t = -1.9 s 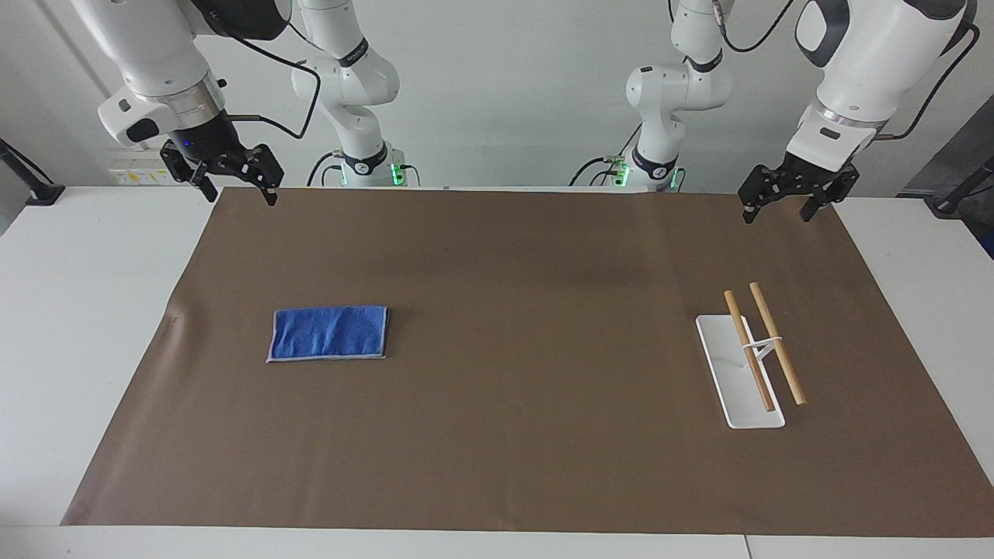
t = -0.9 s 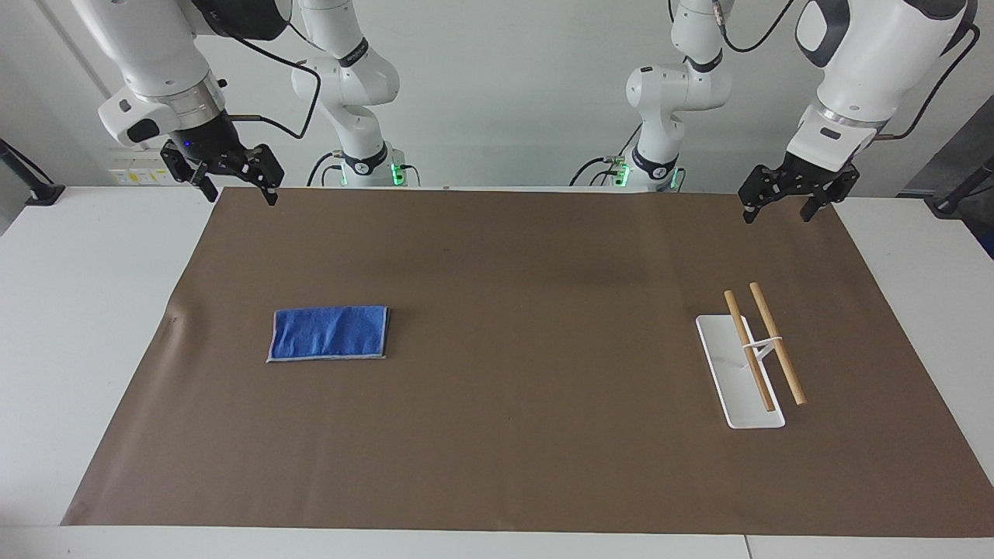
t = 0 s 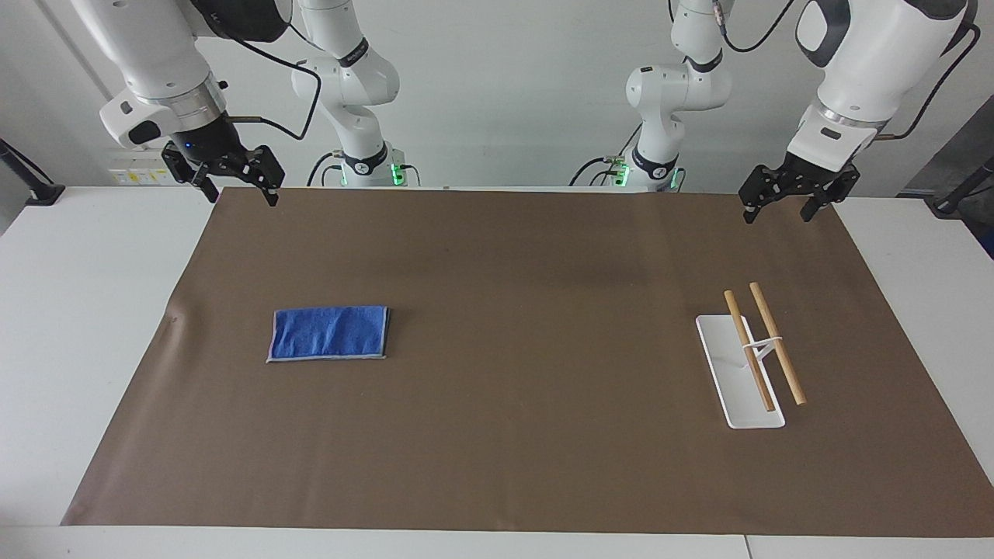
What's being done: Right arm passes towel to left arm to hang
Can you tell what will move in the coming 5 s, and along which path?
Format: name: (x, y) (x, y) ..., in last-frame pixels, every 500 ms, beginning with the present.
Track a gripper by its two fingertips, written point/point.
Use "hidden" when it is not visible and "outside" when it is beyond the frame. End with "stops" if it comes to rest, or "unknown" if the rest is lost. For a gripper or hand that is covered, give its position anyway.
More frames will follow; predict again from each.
blue towel: (328, 332) (328, 332) (328, 332) (328, 332) (328, 332) (328, 332) (328, 332) (331, 334) (342, 336) (374, 322) (417, 305)
robot's right gripper: (217, 199)/(271, 202) (218, 200)/(273, 203) (219, 201)/(273, 204) (233, 245)/(285, 246) (271, 314)/(317, 312) (290, 333)/(333, 326) (298, 336)/(339, 330) (306, 339)/(333, 335) (325, 334)/(329, 334) (349, 309)/(353, 307) (430, 286)/(433, 284)

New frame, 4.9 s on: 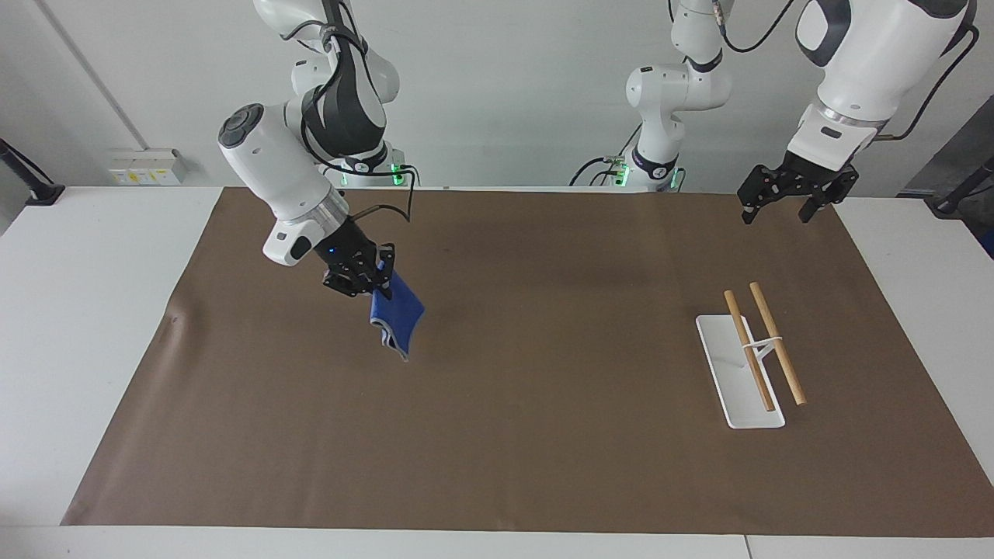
blue towel: (398, 312) (509, 270) (592, 237) (602, 226) (605, 221) (607, 217) (606, 218) (607, 224) (638, 252) (675, 279) (714, 302)
robot's left gripper: (748, 225)/(800, 224) (724, 248)/(763, 246) (685, 259)/(700, 245) (662, 260)/(660, 239) (652, 255)/(645, 232) (639, 252)/(631, 233) (630, 247)/(629, 246) (632, 248)/(632, 247) (666, 260)/(666, 260) (717, 292)/(717, 292) (737, 307)/(738, 307)
robot's right gripper: (415, 291)/(419, 289) (509, 260)/(512, 257) (588, 222)/(590, 220) (591, 218)/(592, 216) (596, 210)/(597, 209) (599, 207)/(600, 206) (599, 208)/(600, 206) (588, 220)/(591, 216) (539, 259)/(568, 231) (461, 303)/(505, 279) (389, 320)/(437, 301)

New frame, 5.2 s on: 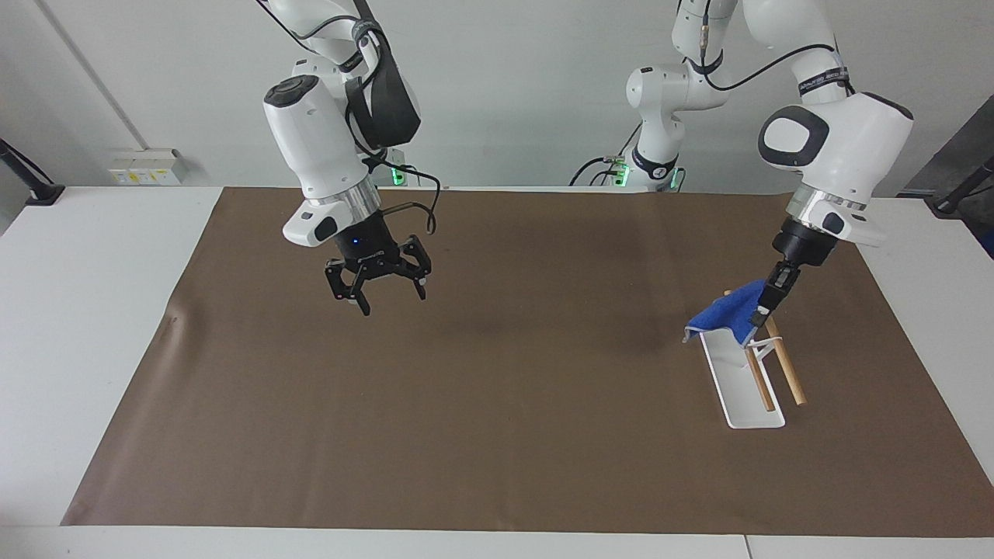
blue towel: (730, 312) (743, 323) (758, 327) (776, 325) (747, 341) stops
robot's left gripper: (756, 322)/(756, 321) (786, 337)/(786, 336) (819, 334)/(819, 334) (838, 332)/(837, 331) (846, 335)/(840, 320) (850, 332)/(849, 315) (817, 324)/(852, 318) (749, 301)/(801, 304) (745, 252)/(800, 258) (752, 223)/(811, 229) (742, 224)/(799, 231)
robot's right gripper: (370, 313)/(421, 298) (295, 264)/(351, 264) (213, 201)/(268, 207) (217, 202)/(270, 208) (220, 194)/(273, 199) stops

